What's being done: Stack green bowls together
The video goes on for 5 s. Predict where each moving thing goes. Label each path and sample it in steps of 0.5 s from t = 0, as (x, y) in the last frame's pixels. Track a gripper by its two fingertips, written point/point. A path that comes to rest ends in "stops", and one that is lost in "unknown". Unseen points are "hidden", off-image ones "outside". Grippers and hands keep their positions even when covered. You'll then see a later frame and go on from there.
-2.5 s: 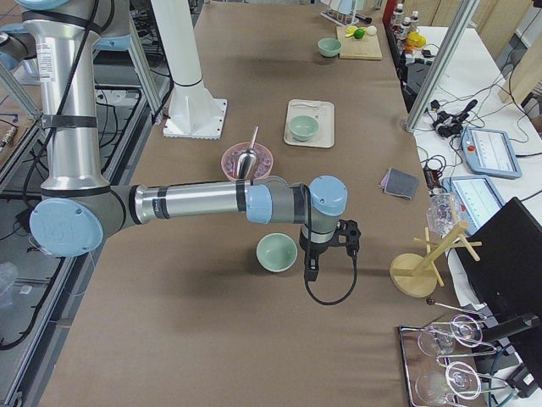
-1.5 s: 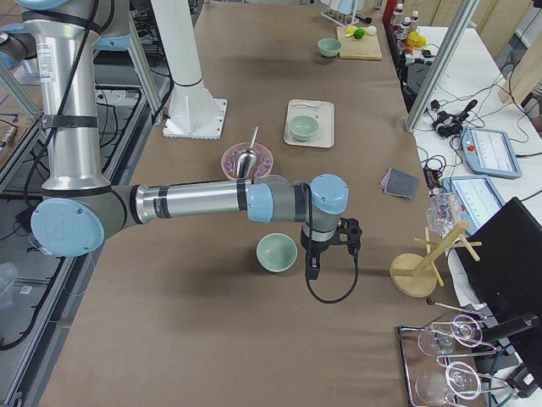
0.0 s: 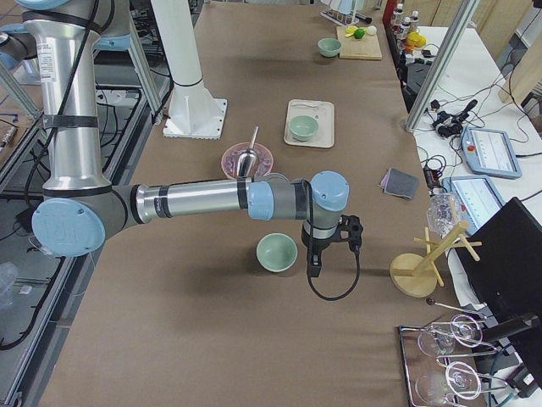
light green bowl: (329, 47) (329, 47) (329, 47) (329, 47) (329, 47) (329, 47) (329, 48) (327, 48) (330, 47) (337, 44) (342, 45)
robot's left gripper: outside/(309, 6) outside/(310, 6) (314, 3)/(312, 10) (326, 10)/(324, 16) (328, 27)/(327, 34) (327, 34)/(326, 41) (326, 40)/(325, 45) (324, 43)/(324, 45) (323, 42)/(323, 43) (331, 38)/(331, 38) (336, 42)/(337, 42)
robot's right gripper: (310, 244)/(311, 272) (311, 241)/(313, 270) (315, 236)/(318, 264) (318, 231)/(323, 259) (318, 230)/(323, 257) (319, 225)/(323, 253) (319, 224)/(322, 251) (319, 223)/(322, 251) (319, 223)/(322, 251) (308, 227)/(310, 256) (297, 252)/(301, 279)

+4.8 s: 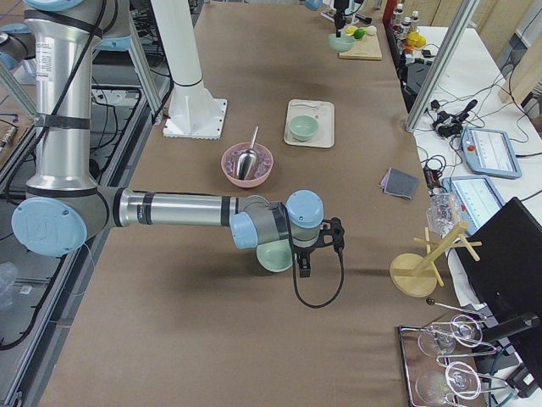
light green bowl: (277, 253) (277, 253) (277, 253) (277, 253) (277, 247) (279, 234) (281, 223) (287, 217) (293, 212) (300, 205) (310, 192)
light green bowl: (341, 42) (342, 49) (343, 53) (343, 53) (341, 60) (336, 74) (331, 88) (321, 100) (311, 111) (305, 119) (304, 123)
robot's left gripper: (335, 39)/(335, 39) (337, 46)/(337, 46) (335, 50)/(336, 51) (335, 50)/(335, 50) (335, 51)/(335, 51) (331, 69)/(332, 69) (323, 86)/(323, 86) (311, 104)/(311, 104) (303, 111)/(303, 111) stops
robot's right gripper: (301, 242)/(304, 270) (292, 258)/(296, 285) (285, 257)/(290, 282) (281, 262)/(285, 279) (280, 271)/(280, 272) (277, 255)/(277, 256) (282, 244)/(282, 245) (285, 240)/(285, 241) (291, 234)/(292, 236) (304, 225)/(304, 226) (309, 220)/(309, 221)

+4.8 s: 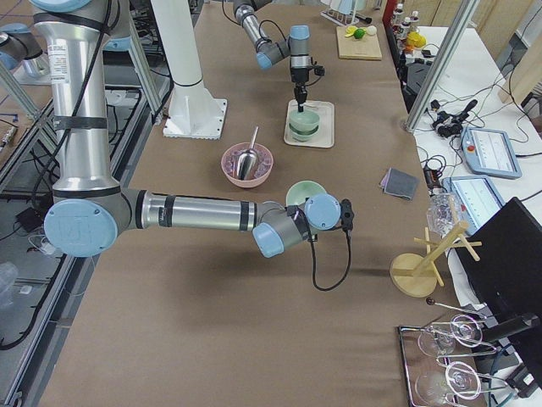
light green bowl: (307, 198) (314, 183) (319, 161) (319, 128) (318, 109) hidden hidden hidden (305, 122) hidden hidden
robot's left gripper: (299, 113)/(300, 113) (302, 108)/(306, 110) (314, 93)/(320, 94) (319, 73)/(326, 73) (320, 71)/(326, 71) (321, 69)/(327, 68) (328, 44)/(333, 43) (330, 36)/(334, 36) (329, 36)/(333, 36) (331, 25)/(335, 27) (334, 3)/(335, 8)
robot's right gripper: (308, 221)/(308, 222) (312, 216)/(312, 217) (329, 181)/(329, 182) (330, 140)/(330, 141) (314, 129)/(314, 130) (310, 126)/(311, 127) (309, 126)/(310, 127) (308, 127)/(308, 128) (309, 117)/(312, 130) (329, 115)/(333, 135) (348, 148)/(352, 170)

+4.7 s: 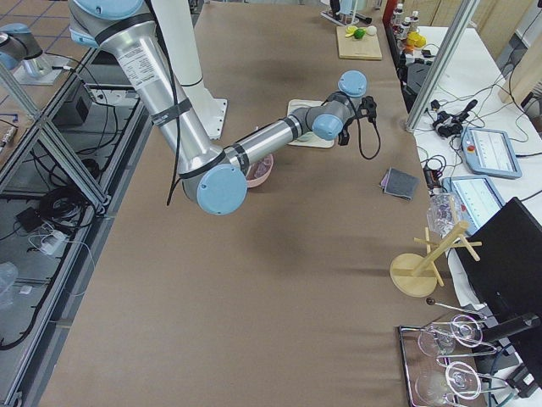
robot's left gripper: (333, 18)/(335, 22) outside/(331, 4) outside/(323, 2) outside/(316, 2) outside/(309, 3) stops
robot's right gripper: (336, 123)/(340, 144) (351, 165)/(357, 186) (337, 224)/(342, 248) (320, 251)/(323, 277) (311, 260)/(313, 287) (301, 248)/(302, 275) (298, 244)/(298, 272) (302, 254)/(304, 283) (308, 246)/(308, 275) stops

